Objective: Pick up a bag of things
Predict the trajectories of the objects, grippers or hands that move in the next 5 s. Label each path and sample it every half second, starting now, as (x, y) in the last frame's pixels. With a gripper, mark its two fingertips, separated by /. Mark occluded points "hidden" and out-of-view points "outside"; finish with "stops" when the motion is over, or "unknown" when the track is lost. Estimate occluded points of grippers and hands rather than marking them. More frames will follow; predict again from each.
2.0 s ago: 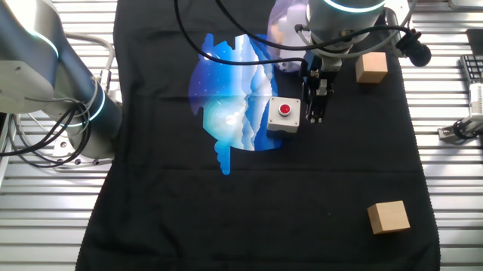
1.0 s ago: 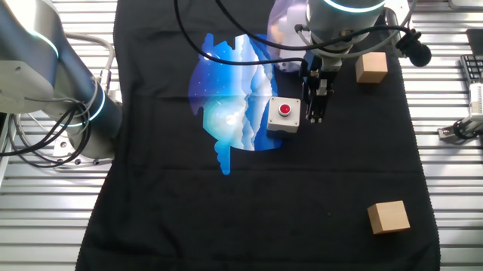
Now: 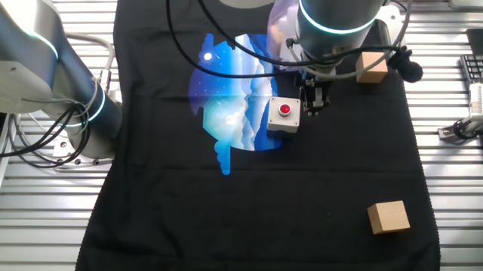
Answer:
gripper: (307, 88)/(310, 111) (309, 99)/(309, 101) (308, 100)/(308, 100) (306, 100)/(306, 100) (315, 98)/(315, 98) (325, 86)/(325, 86) (341, 62)/(341, 62) (337, 43)/(337, 43) (346, 25)/(346, 25) (346, 12)/(346, 12) (342, 10)/(342, 10)

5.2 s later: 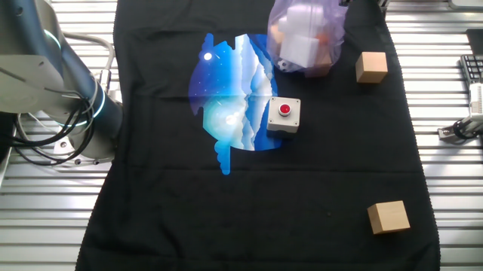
gripper: (342, 6)/(342, 6) (341, 5)/(341, 5) (341, 5)/(341, 5) (340, 5)/(340, 5) (340, 5)/(340, 5) (341, 5)/(341, 5) outside outside outside outside outside

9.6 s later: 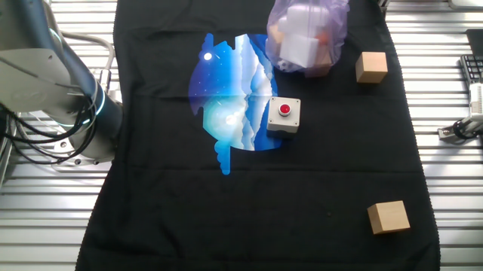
gripper: outside outside/(325, 3) outside/(327, 9) outside/(329, 18) (316, 3)/(328, 32) (315, 9)/(327, 37) (311, 9)/(321, 38) (310, 10)/(320, 39) (309, 10)/(317, 39) (307, 14)/(314, 38) (308, 16)/(313, 37)

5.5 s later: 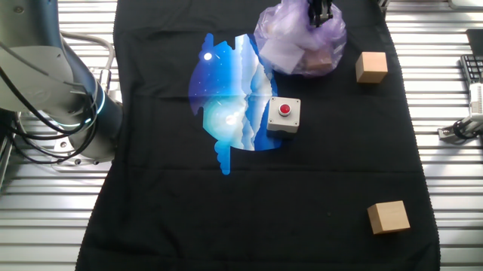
purple plastic bag of items: (301, 37) (301, 37) (301, 37) (301, 37) (303, 36) (306, 35) (307, 34) (309, 32) stops
gripper: (309, 24)/(311, 31) (310, 28)/(310, 28) (310, 27)/(310, 28) (311, 27)/(311, 27) (314, 21)/(314, 21) (318, 13)/(318, 14) (322, 9)/(322, 10) (327, 4)/(327, 4) outside outside outside

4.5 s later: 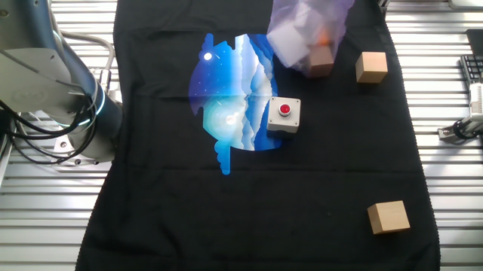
purple plastic bag of items: (309, 29) (309, 29) (308, 27) (311, 26) (314, 24) (320, 17) (317, 18) (314, 20) (312, 22) (303, 27) (307, 23)

